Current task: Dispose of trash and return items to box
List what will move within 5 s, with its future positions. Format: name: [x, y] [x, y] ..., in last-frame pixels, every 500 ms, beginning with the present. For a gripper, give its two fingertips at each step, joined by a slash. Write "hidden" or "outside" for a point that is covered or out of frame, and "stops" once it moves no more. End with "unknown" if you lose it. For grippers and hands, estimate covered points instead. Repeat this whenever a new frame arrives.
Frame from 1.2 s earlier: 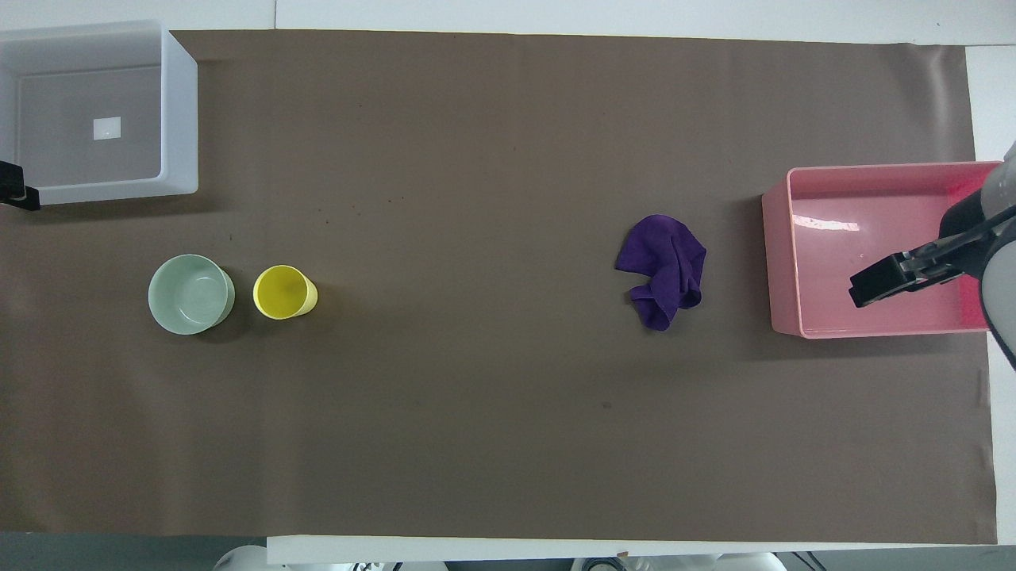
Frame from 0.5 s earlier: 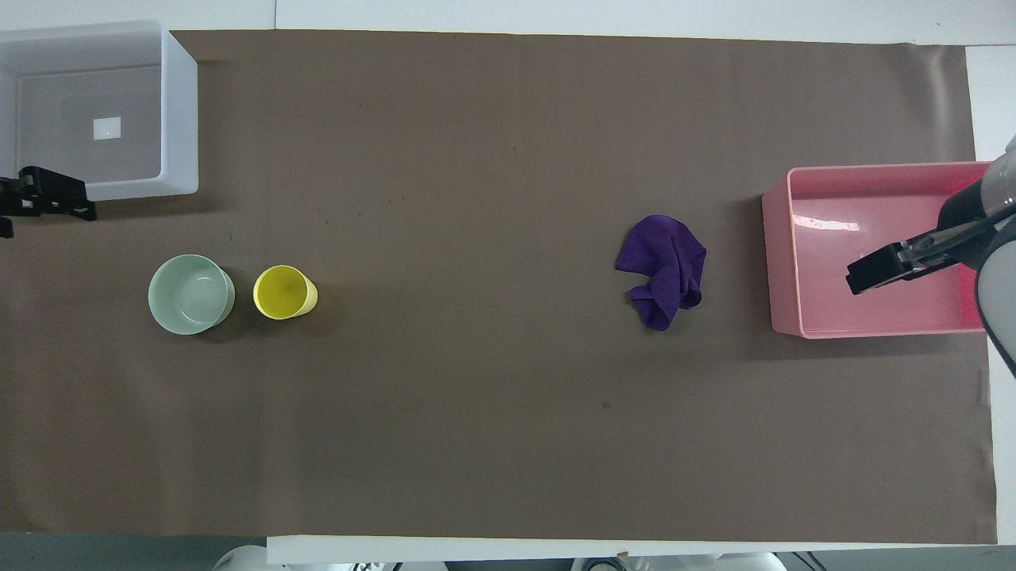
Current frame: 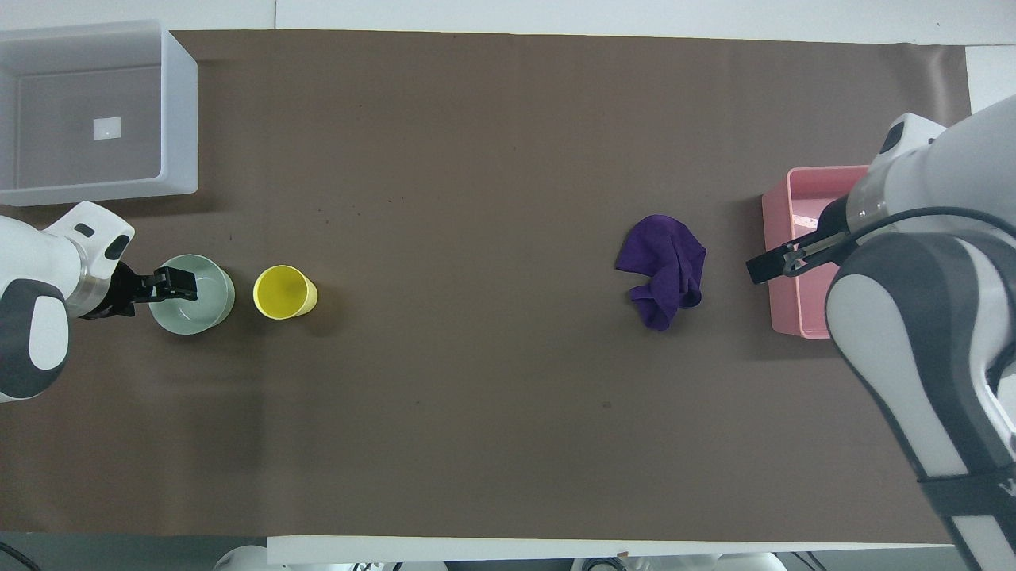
pale green bowl: [190, 295] [195, 294] [152, 269] [89, 167] [95, 109] [104, 109] stops
yellow cup: [284, 293] [284, 293] [284, 293] [284, 293] [284, 293] [284, 293] [284, 293] [284, 293] [282, 298] [244, 240] [134, 140]
purple cloth: [662, 271] [662, 271] [662, 271] [669, 261] [754, 229] [820, 242] [871, 269] [829, 273] stops
robot's left gripper: [188, 290]/[130, 305] [173, 309]/[159, 313] [123, 303]/[121, 304] [29, 173]/[27, 174] [69, 127]/[66, 128] [64, 89]/[20, 113] [126, 177]/[55, 198] [256, 302]/[194, 311] [262, 303]/[233, 308] [244, 252]/[242, 253] [50, 132]/[47, 133]
robot's right gripper: [823, 250]/[759, 273] [727, 247]/[674, 270] [693, 262]/[658, 276] [681, 264]/[675, 266] [762, 225]/[755, 227] [916, 237]/[909, 238] [898, 267]/[889, 269] [881, 257]/[842, 267] [865, 235]/[803, 251] [881, 234]/[812, 252] [949, 257]/[869, 277]

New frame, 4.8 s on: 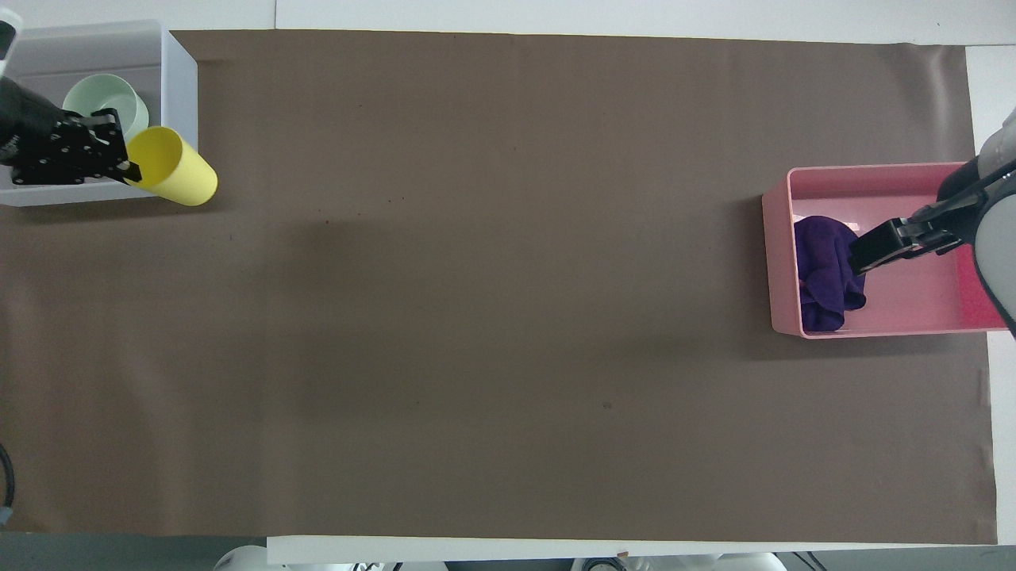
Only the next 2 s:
yellow cup: [170, 167] [66, 91] [95, 105] [92, 114] [92, 114]
robot's left gripper: [123, 169]/[120, 171] [27, 103]/[25, 104] [63, 114]/[61, 116] [59, 93]/[12, 114] [87, 143]/[6, 161]

